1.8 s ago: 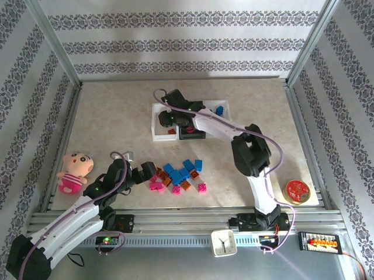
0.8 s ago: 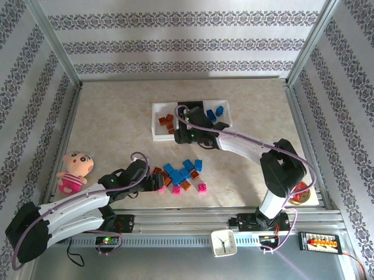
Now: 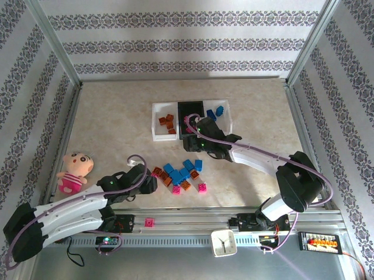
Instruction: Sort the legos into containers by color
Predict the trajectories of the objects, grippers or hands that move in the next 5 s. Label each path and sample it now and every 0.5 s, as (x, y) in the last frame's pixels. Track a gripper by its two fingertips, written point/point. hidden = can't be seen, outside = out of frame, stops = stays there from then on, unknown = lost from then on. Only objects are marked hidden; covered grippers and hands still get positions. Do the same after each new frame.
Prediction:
pink lego brick: (149, 222) (149, 221) (149, 220) hidden hidden hidden hidden hidden (187, 125) stops
robot's left gripper: (143, 183)/(154, 182) (135, 185)/(153, 184) (113, 166)/(134, 163) (105, 164)/(127, 161) (104, 166)/(126, 163) (109, 168)/(131, 166) (123, 174)/(144, 173) (136, 178)/(156, 178) (150, 185)/(161, 186) (157, 180)/(161, 180) (188, 129)/(192, 129)
robot's right gripper: (186, 143)/(197, 141) (173, 159)/(183, 154) (155, 217)/(160, 201) (146, 231)/(149, 213) (146, 224)/(147, 216) (155, 195)/(157, 189) (184, 121)/(189, 120) (181, 118)/(194, 117) (186, 136)/(199, 134) (199, 144)/(213, 142) (213, 158)/(227, 157)

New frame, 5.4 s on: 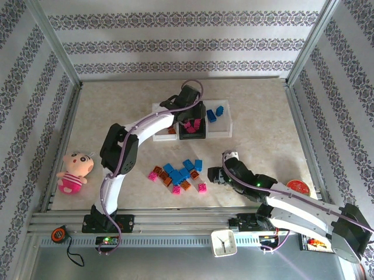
pink lego brick: (202, 188) (202, 188) hidden hidden hidden hidden hidden (196, 120) stops
robot's left gripper: (194, 113)/(202, 112) (182, 118)/(200, 117) (155, 145)/(172, 144) (143, 160)/(159, 157) (141, 168)/(156, 164) (140, 171)/(156, 167) (139, 174)/(156, 169) stops
robot's right gripper: (211, 170)/(224, 169) (204, 187)/(217, 185) (195, 186)/(207, 183) (199, 184)/(204, 182) (195, 132)/(200, 131) (187, 118)/(193, 117) (185, 120)/(197, 119) (194, 158)/(208, 157) (193, 162)/(205, 162) (202, 160)/(207, 160) (219, 122)/(224, 123)

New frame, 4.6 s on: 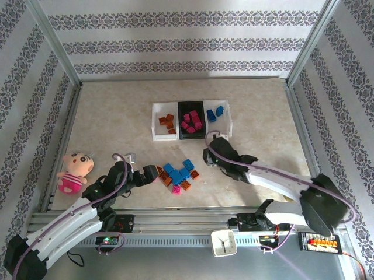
robot's left gripper: (140, 174)/(156, 170) (140, 175)/(156, 170) (140, 175)/(157, 171) (145, 177)/(158, 177) (143, 178)/(156, 179) (144, 176)/(156, 178) (147, 173)/(157, 174) (152, 172)/(158, 173) (185, 128)/(191, 129) (188, 111)/(198, 111) (175, 113)/(195, 113)
robot's right gripper: (206, 153)/(211, 153) (218, 119)/(222, 119) (210, 113)/(223, 115) (208, 130)/(220, 131) (209, 131)/(222, 132) (211, 132)/(224, 134) (211, 133)/(224, 135) (212, 135)/(225, 137) (215, 147)/(228, 148) (211, 163)/(223, 163) (207, 165)/(219, 164)

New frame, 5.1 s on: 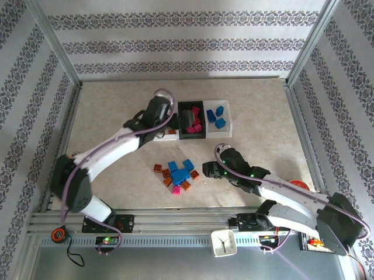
blue lego brick: (173, 166) (173, 166) hidden hidden hidden hidden hidden hidden (213, 125) stops
brown lego brick: (166, 173) (166, 173) (166, 173) (166, 173) (166, 173) (166, 173) (166, 173) (164, 176) (161, 179) stops
robot's left gripper: (171, 117)/(191, 117) (140, 157)/(157, 155) (131, 168)/(148, 164) (131, 168)/(148, 164) (130, 169)/(148, 164) (132, 170)/(150, 165) (136, 171)/(153, 167) (148, 165)/(164, 164) (151, 166)/(159, 166) (155, 159)/(161, 159) (160, 117)/(166, 116)
robot's right gripper: (205, 166)/(217, 165) (178, 162)/(189, 158) (167, 164)/(176, 159) (168, 164)/(173, 162) (176, 142)/(180, 140) (213, 113)/(217, 113) (213, 111)/(224, 112) (209, 135)/(220, 135) (211, 136)/(223, 136) (212, 144)/(223, 144) (212, 153)/(223, 153)

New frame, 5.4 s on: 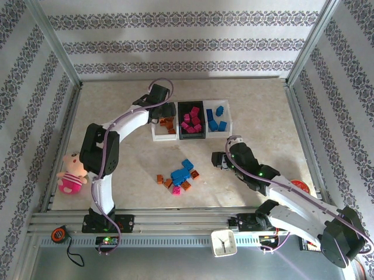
brown lego brick: (160, 179) hidden hidden hidden hidden hidden hidden hidden (169, 116) hidden hidden
robot's left gripper: (157, 113)/(171, 111) (149, 142)/(163, 140) (151, 174)/(161, 173) (157, 179)/(164, 178) (158, 161)/(162, 161) (166, 120)/(169, 119) (163, 116)/(177, 113) (146, 150)/(163, 146) (141, 168)/(158, 163) (141, 173)/(157, 169) (143, 178)/(156, 175)
robot's right gripper: (215, 154)/(227, 154) (211, 157)/(224, 157) (201, 163)/(214, 161) (201, 162)/(213, 160) (201, 162)/(213, 160) (201, 166)/(213, 163) (197, 180)/(208, 175) (192, 178)/(201, 173) (194, 173)/(198, 170) (162, 131)/(166, 129) (156, 122)/(168, 120)

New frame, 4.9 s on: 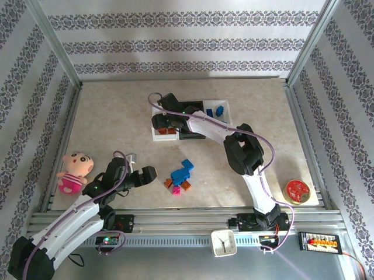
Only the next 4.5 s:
brown lego brick: (168, 183) (168, 183) hidden hidden hidden hidden (164, 122) stops
robot's left gripper: (141, 177)/(156, 173) (156, 185)/(169, 187) (160, 182)/(170, 185) (162, 181)/(166, 183) (158, 140)/(162, 140) (163, 117)/(167, 117) (157, 108)/(173, 107) (137, 145)/(155, 142) (136, 165)/(151, 161) (136, 168)/(151, 164)
robot's right gripper: (156, 123)/(168, 120) (170, 131)/(182, 129) (178, 137)/(190, 135) (184, 140)/(196, 138) (190, 148)/(202, 146) (190, 173)/(202, 168) (183, 192)/(193, 184) (178, 188)/(187, 180) (182, 190)/(190, 182) (187, 189)/(190, 186)

